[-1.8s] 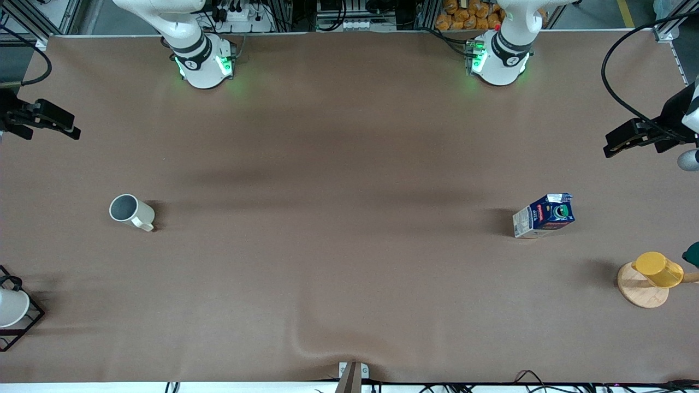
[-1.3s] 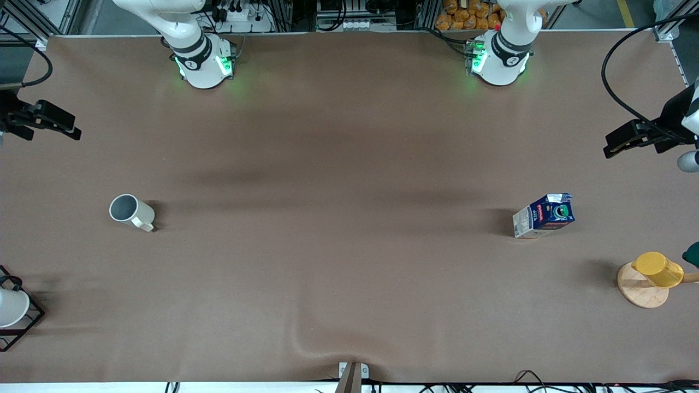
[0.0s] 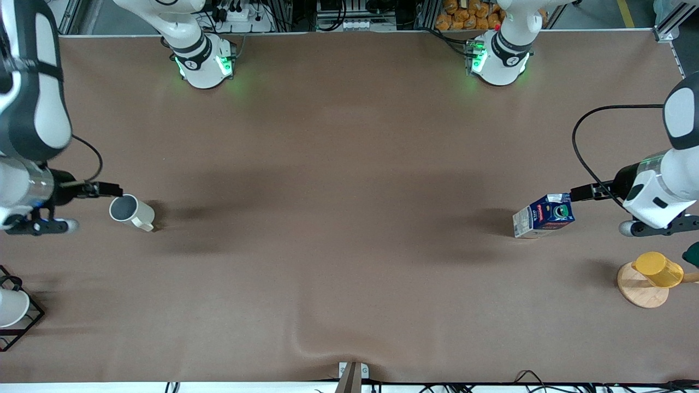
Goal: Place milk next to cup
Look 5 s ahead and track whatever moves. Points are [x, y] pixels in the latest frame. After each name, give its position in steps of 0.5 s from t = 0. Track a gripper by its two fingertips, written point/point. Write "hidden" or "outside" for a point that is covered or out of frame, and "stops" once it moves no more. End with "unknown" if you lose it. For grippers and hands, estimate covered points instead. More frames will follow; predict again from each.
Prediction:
grey mug: [132, 212] [132, 212] [132, 212] [132, 212] [132, 212] [135, 215] [151, 208] [213, 199] [266, 188] [310, 179] [326, 177]
blue and white milk carton: [544, 216] [544, 216] [544, 216] [544, 216] [544, 216] [544, 216] [544, 216] [555, 216] [561, 209] [564, 201] [560, 197]
robot's left gripper: [574, 198]/[612, 193] [559, 200]/[594, 196] [546, 210]/[579, 205] [543, 208]/[575, 204] [541, 207]/[572, 203] [542, 207]/[570, 203] [546, 207]/[563, 204] [558, 208]/[574, 205] [571, 193]/[587, 191] [570, 191]/[587, 189] [564, 186]/[581, 184]
robot's right gripper: [85, 193]/[120, 192] [111, 221]/[142, 216] [117, 217]/[145, 210] [123, 211]/[150, 204] [132, 213]/[151, 208] [139, 213]/[141, 212] [156, 205]/[157, 205] [218, 199]/[219, 200] [278, 183]/[280, 183] [326, 178]/[327, 179] [334, 183]/[335, 184]

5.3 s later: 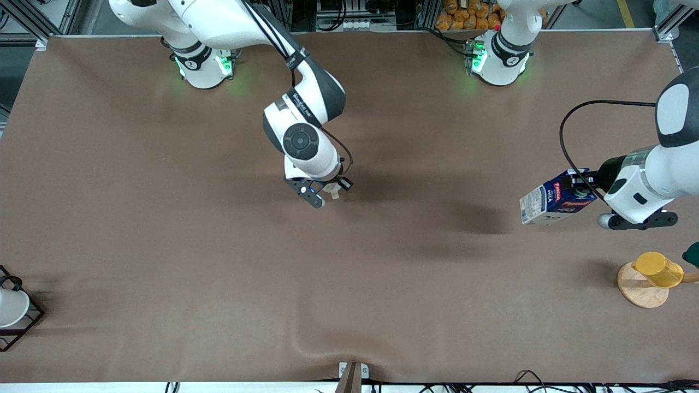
blue and white milk carton: [558, 196] [548, 195] [542, 194] [530, 192] [509, 185] [485, 174] [429, 138] [381, 127] [351, 127] [342, 136] [338, 141]
robot's left gripper: [563, 185]/[580, 184] [551, 183]/[568, 182] [546, 183]/[563, 181] [533, 180]/[550, 178] [516, 176]/[533, 174] [484, 155]/[502, 153] [423, 116]/[440, 114] [372, 107]/[389, 104] [339, 112]/[354, 109] [330, 124]/[344, 121] [327, 128]/[341, 124]
robot's right gripper: [338, 178]/[339, 179] [340, 178]/[344, 181] [333, 171]/[353, 187] [294, 178]/[321, 195] [213, 194]/[244, 203] [152, 192]/[182, 194] [114, 184]/[147, 184] [111, 185]/[143, 183] stops

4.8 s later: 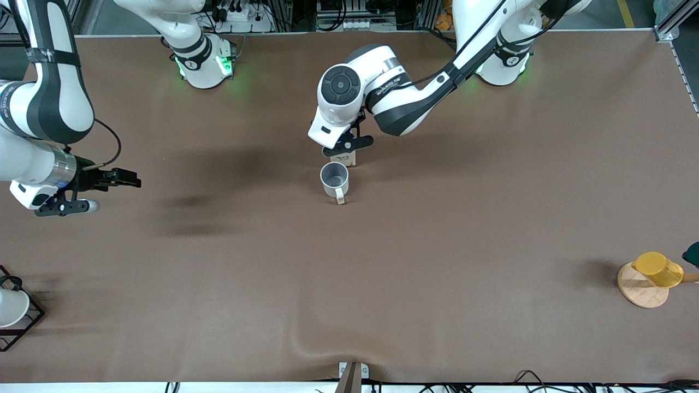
robot's left gripper: [330, 129]/[344, 125] [324, 127]/[338, 124] [322, 133]/[335, 130] [321, 134]/[336, 131] [311, 140]/[341, 134] [344, 151]/[379, 141] [444, 176]/[482, 163] [543, 190]/[585, 182] [564, 189]/[607, 182] [587, 172]/[631, 165] [586, 155]/[631, 151]
robot's right gripper: [108, 188]/[139, 184] [108, 188]/[139, 184] [108, 188]/[139, 184] [108, 188]/[139, 184] [108, 188]/[139, 184] [92, 186]/[126, 181] [56, 157]/[93, 152] [39, 135]/[80, 133] [34, 132]/[77, 134] [26, 132]/[70, 133] [23, 131]/[68, 133]

